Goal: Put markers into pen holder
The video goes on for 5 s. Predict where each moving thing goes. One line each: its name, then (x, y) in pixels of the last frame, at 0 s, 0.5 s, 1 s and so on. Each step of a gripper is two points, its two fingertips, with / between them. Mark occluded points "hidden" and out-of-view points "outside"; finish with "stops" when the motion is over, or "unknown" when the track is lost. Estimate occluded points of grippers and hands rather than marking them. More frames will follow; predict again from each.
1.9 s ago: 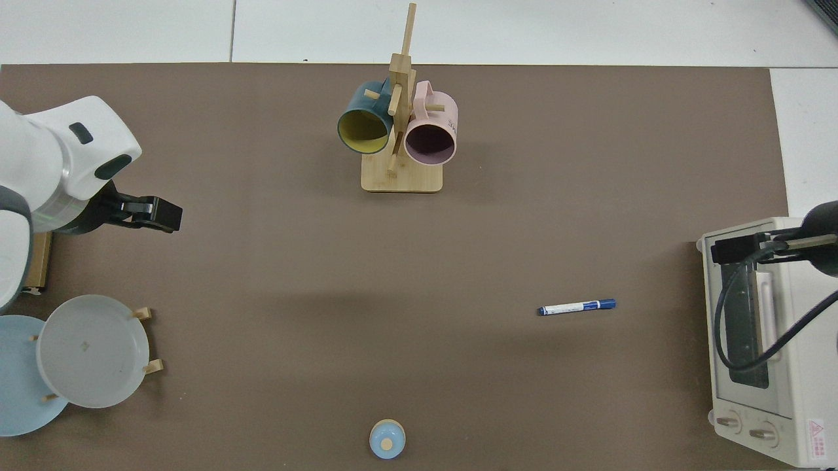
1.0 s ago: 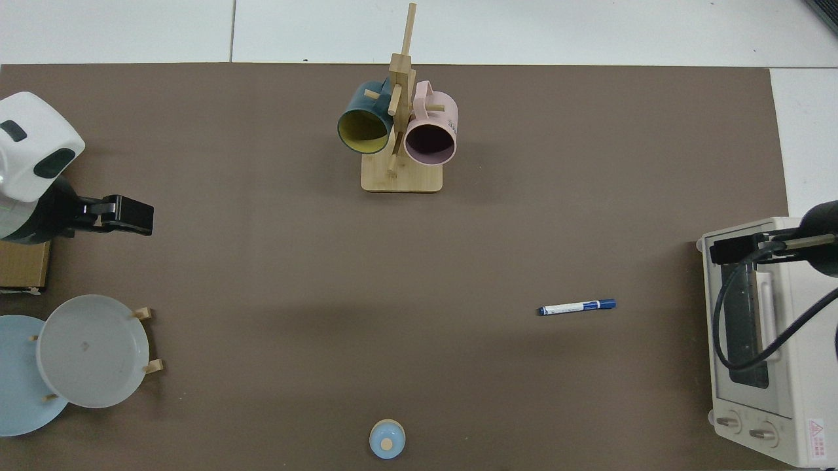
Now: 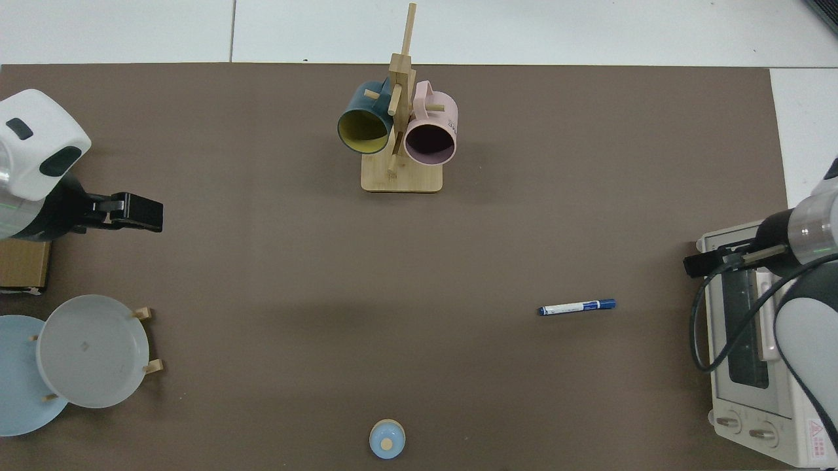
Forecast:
white marker with blue cap: (577, 307) (577, 307) (577, 307) (577, 307) (577, 307) (577, 307) (575, 299) (546, 280) (498, 269) (425, 280) (355, 288)
robot's left gripper: (156, 225)/(84, 228) (170, 230)/(100, 227) (193, 244)/(126, 239) (216, 258)/(156, 251) (218, 270)/(165, 251) (217, 274)/(165, 253) (216, 281)/(177, 262) (214, 281)/(178, 257) (210, 274)/(180, 225) (210, 261)/(204, 200) (254, 265)/(264, 204)
robot's right gripper: (754, 254)/(692, 267) (703, 256)/(662, 289) (643, 263)/(625, 307) (616, 275)/(604, 320) (610, 285)/(601, 327) (605, 289)/(598, 321) (601, 301)/(599, 309) (573, 287)/(571, 295) (524, 266)/(522, 276) (456, 291)/(454, 302) (386, 289)/(383, 300)

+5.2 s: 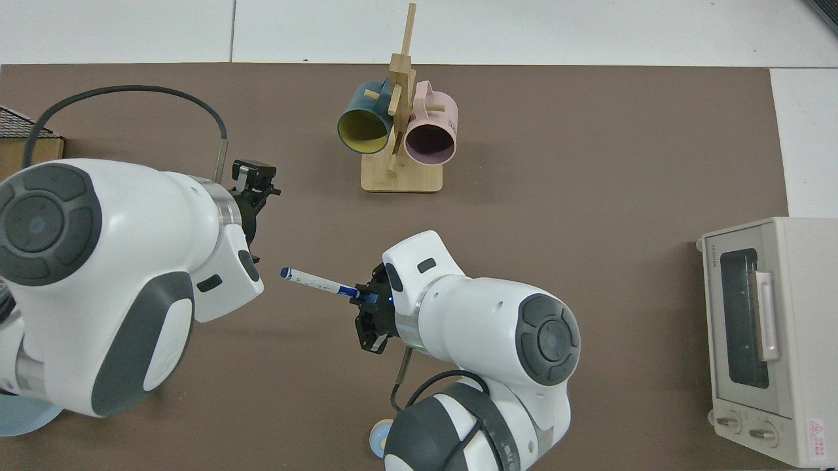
white marker with blue cap: (327, 285) (320, 283) (319, 284) (318, 285) (316, 288) (315, 289) (274, 278) (113, 241) hidden hidden hidden
robot's left gripper: (255, 255)/(273, 194) (261, 272)/(292, 216) (259, 294)/(286, 248) (275, 299)/(296, 261) (289, 283)/(295, 272) (288, 284)/(294, 273) (244, 274)/(249, 263) (46, 241)/(49, 228) outside outside outside
robot's right gripper: (361, 291)/(358, 301) (352, 290)/(348, 300) (352, 290)/(348, 301) (352, 291)/(348, 301) (349, 295)/(344, 306) (351, 291)/(343, 310) (365, 272)/(340, 327) (414, 247)/(383, 297) (543, 221)/(492, 256) (648, 246)/(586, 257) (733, 250)/(666, 248)

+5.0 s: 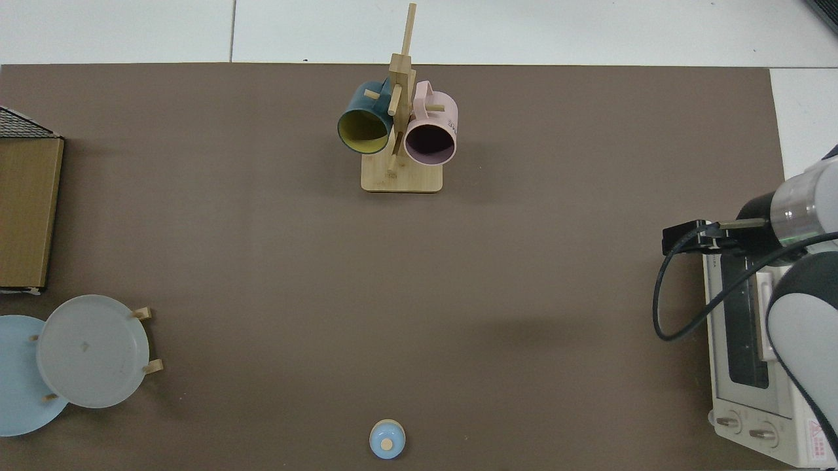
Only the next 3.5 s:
robot's left gripper: outside outside outside outside (100, 249)/(86, 188) (179, 256)/(129, 218) (201, 252)/(142, 238) (181, 236)/(116, 231)
robot's right gripper: (732, 250)/(665, 249) (776, 246)/(708, 239) (742, 252)/(672, 248) (759, 252)/(690, 244) stops

